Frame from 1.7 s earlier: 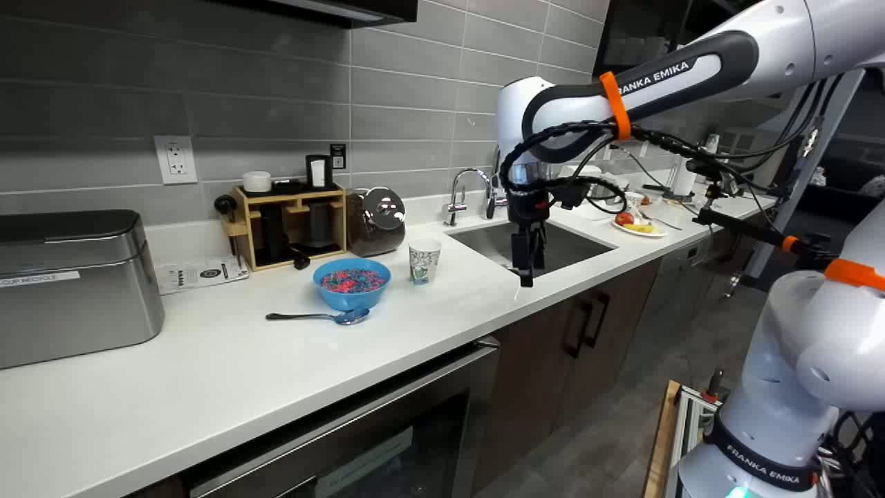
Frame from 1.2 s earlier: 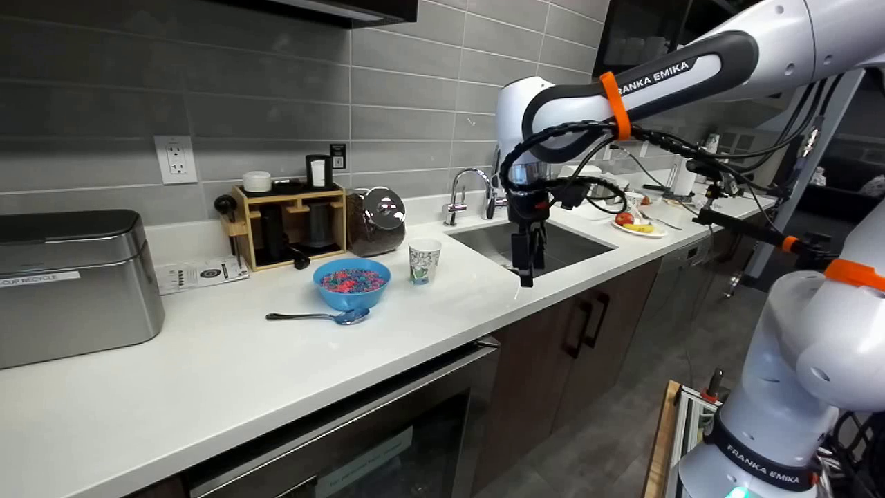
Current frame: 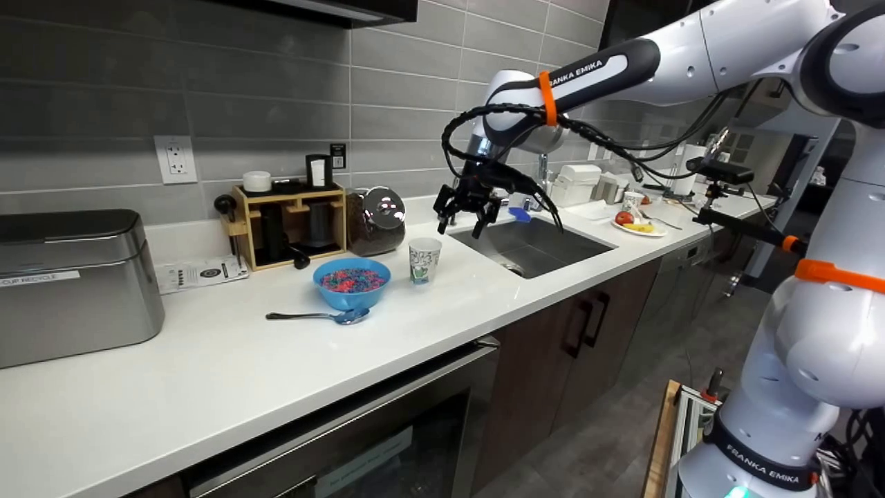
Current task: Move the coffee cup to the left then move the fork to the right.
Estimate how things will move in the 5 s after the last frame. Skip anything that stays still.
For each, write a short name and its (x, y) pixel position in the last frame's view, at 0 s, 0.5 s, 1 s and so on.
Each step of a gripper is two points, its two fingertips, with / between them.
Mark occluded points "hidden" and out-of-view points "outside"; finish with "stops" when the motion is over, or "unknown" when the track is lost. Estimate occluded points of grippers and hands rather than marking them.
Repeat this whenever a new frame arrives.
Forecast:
patterned paper coffee cup: (425, 261) (425, 261) (425, 261) (425, 261) (425, 261) (425, 262) (420, 255) (403, 245) (381, 280) (350, 305) (317, 296)
gripper: (474, 238)/(443, 234) (459, 236)/(427, 226) (473, 238)/(442, 228) (464, 247)/(432, 237) (461, 256)/(436, 251) (450, 257)/(440, 255) (436, 245)/(435, 245) (423, 225)/(421, 225) (399, 265)/(398, 265) (364, 285)/(363, 286) (336, 274)/(335, 274)

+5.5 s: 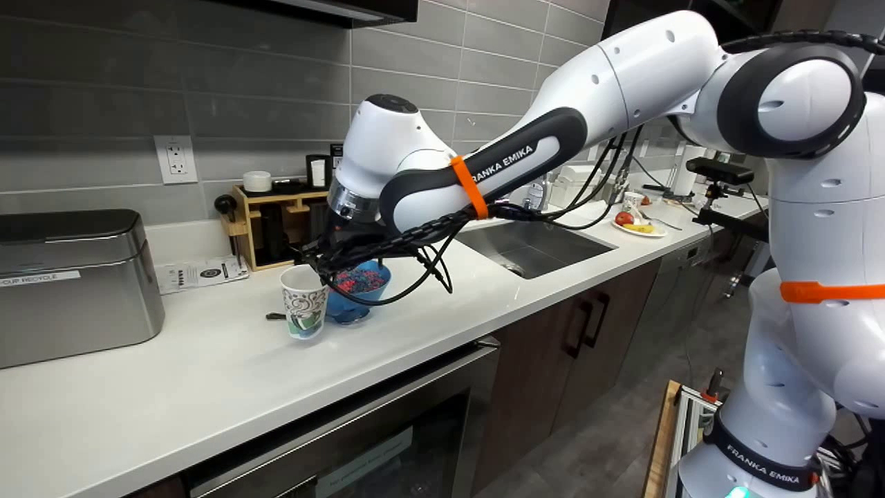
gripper: (327, 283)/(325, 283) (324, 291)/(322, 291) (327, 291)/(311, 294) (343, 221)/(303, 221) (397, 216)/(358, 215) (409, 259)/(375, 252) (413, 278)/(382, 269) (397, 289)/(369, 276) (400, 305)/(376, 290) (397, 315)/(371, 301) (385, 319)/(357, 305)

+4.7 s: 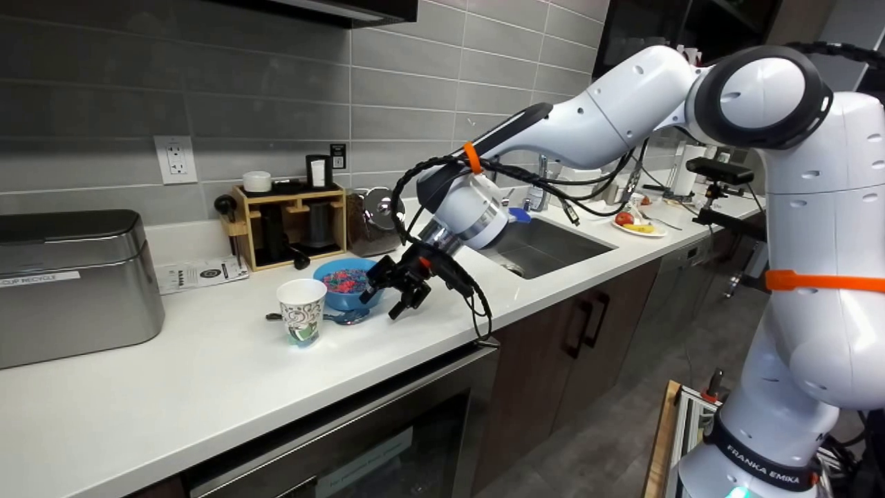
metal spoon: (321, 317) (321, 317) (321, 317) (320, 317) (314, 317) (310, 317) (304, 311) (297, 295) (302, 264) (335, 233) (386, 245)
gripper: (390, 318)/(364, 304) (383, 317)/(355, 303) (371, 317)/(355, 309) (368, 318)/(352, 311) (357, 316)/(355, 315) (354, 315)/(353, 314) (347, 311)/(346, 310) (344, 298)/(342, 297) (345, 280)/(343, 279) (376, 245)/(375, 243) (415, 255)/(414, 253)

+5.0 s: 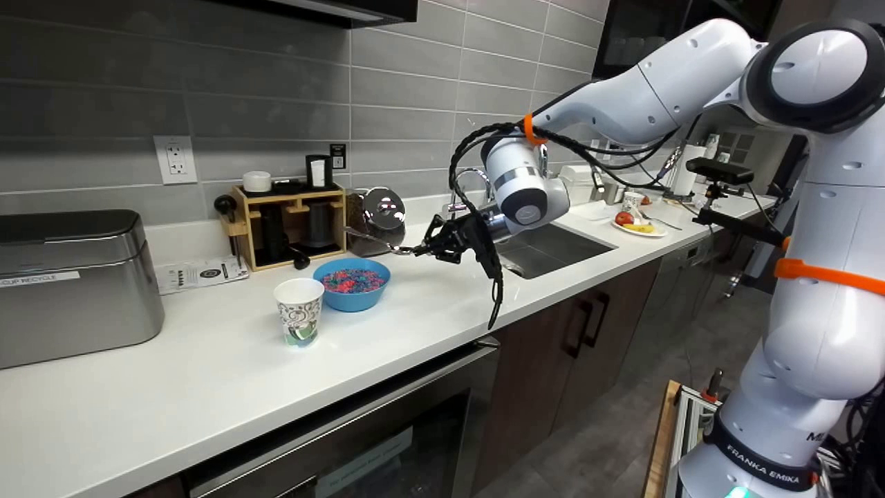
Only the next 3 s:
metal spoon: (386, 245) (405, 257) (408, 266) (410, 276) (411, 284) stops
gripper: (415, 255)/(414, 253) (435, 268)/(434, 267) (439, 282)/(438, 281) (439, 291)/(438, 289) (441, 295)/(434, 286) (466, 274)/(445, 254) (496, 244)/(464, 228)

